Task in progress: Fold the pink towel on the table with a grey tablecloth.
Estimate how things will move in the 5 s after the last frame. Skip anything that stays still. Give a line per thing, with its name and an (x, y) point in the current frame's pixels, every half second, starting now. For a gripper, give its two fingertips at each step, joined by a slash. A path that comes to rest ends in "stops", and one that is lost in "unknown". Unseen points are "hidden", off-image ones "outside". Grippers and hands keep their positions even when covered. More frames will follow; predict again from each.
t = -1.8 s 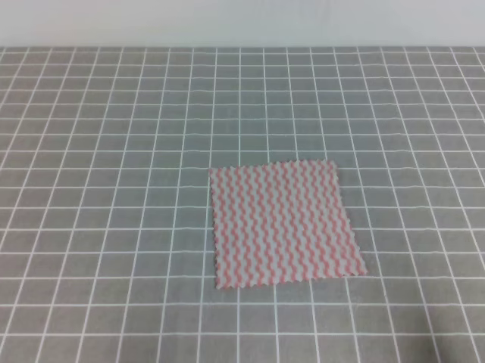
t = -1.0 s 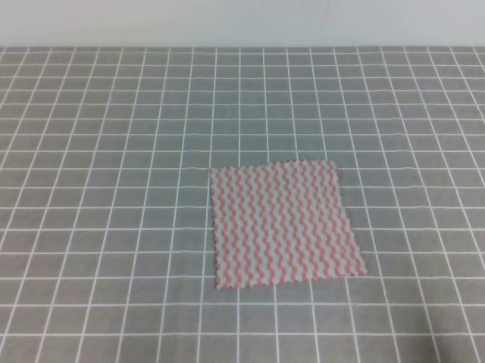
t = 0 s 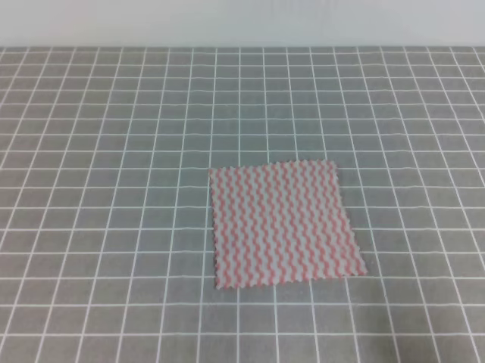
pink zigzag towel: (282, 224) (282, 224) (282, 224) (282, 224) (282, 224) (282, 224) (281, 224) (280, 224) (274, 219) (270, 211) (269, 209)
left gripper: outside outside (100, 225)/(97, 240) (127, 244)/(129, 260) (164, 269)/(173, 284) (164, 266)/(174, 281) (162, 265)/(172, 283) (159, 264)/(170, 284) (171, 264)/(180, 273) (217, 263)/(233, 270) (231, 267)/(245, 274)
right gripper: outside outside (457, 240)/(457, 253) (415, 247)/(424, 262) (355, 253)/(374, 272) (336, 240)/(349, 263) (333, 236)/(349, 260) (329, 232)/(349, 257) (322, 205)/(341, 226) (320, 185)/(338, 203) (320, 180)/(338, 196)

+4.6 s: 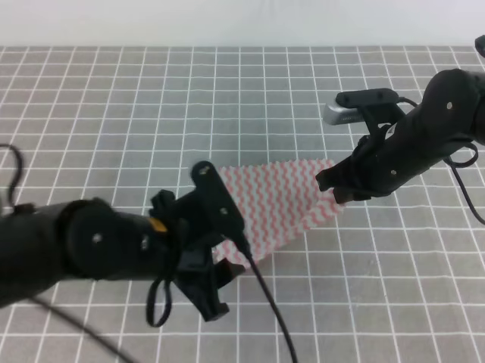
pink zigzag towel: (269, 209) (268, 209) (268, 208) (269, 206) (272, 200) (274, 197) (276, 195) (276, 194) (276, 193) stops
left gripper: (226, 262)/(243, 269) (232, 268)/(245, 276) (239, 273)/(247, 282) (244, 261)/(250, 270) (247, 222)/(253, 231) (249, 197)/(255, 205) (249, 180)/(255, 187) (244, 174)/(250, 181) (241, 173)/(246, 180) stops
right gripper: (320, 181)/(338, 199) (320, 179)/(338, 196) (319, 177)/(337, 192) (320, 176)/(338, 190) (321, 177)/(341, 190) (320, 176)/(340, 188) (315, 174)/(336, 184) (309, 169)/(329, 180) (309, 163)/(329, 175) (313, 157)/(334, 170) (312, 154)/(333, 165)

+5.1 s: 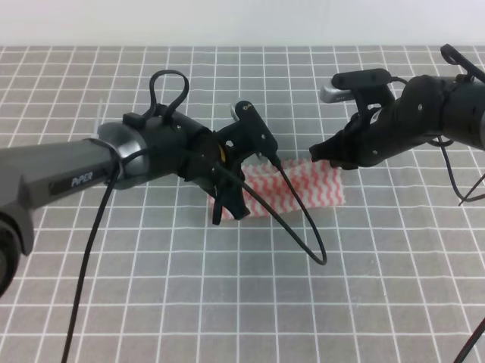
pink zigzag towel: (276, 190) (275, 189) (275, 189) (274, 187) (274, 185) (274, 185) (274, 185) (272, 185) (268, 185) (265, 185) (254, 188)
left gripper: (237, 175)/(242, 181) (239, 168)/(244, 174) (238, 163)/(243, 170) (234, 163)/(243, 172) (222, 159)/(234, 170) (212, 161)/(222, 172) (232, 186)/(242, 197) (236, 191)/(246, 202) (236, 191)/(246, 202) (236, 191)/(246, 202) (216, 162)/(226, 172)
right gripper: (312, 154)/(333, 165) (311, 157)/(332, 168) (310, 158)/(332, 169) (310, 155)/(329, 166) (312, 156)/(327, 170) (316, 163)/(327, 181) (314, 164)/(324, 185) (308, 158)/(319, 180) (302, 150)/(313, 173) (295, 141)/(307, 166) (263, 151)/(271, 174)

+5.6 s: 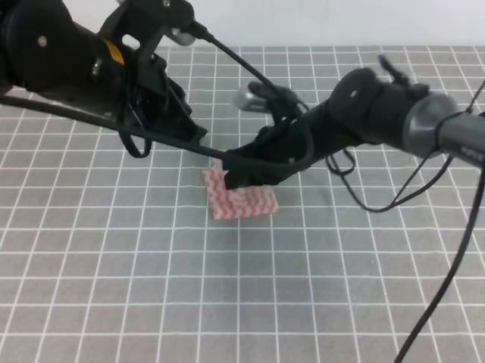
left gripper: (192, 127)/(202, 135) (195, 129)/(205, 139) (199, 130)/(209, 141) (205, 130)/(215, 141) (211, 123)/(221, 135) (141, 49)/(147, 95) outside outside outside outside outside
right gripper: (224, 162)/(229, 185) (214, 167)/(215, 193) (214, 169)/(213, 194) (228, 165)/(232, 186) (241, 180)/(254, 198) (255, 75)/(284, 90) (335, 42)/(336, 91) (384, 68)/(405, 138) (384, 77)/(409, 153) (420, 133)/(449, 222) outside

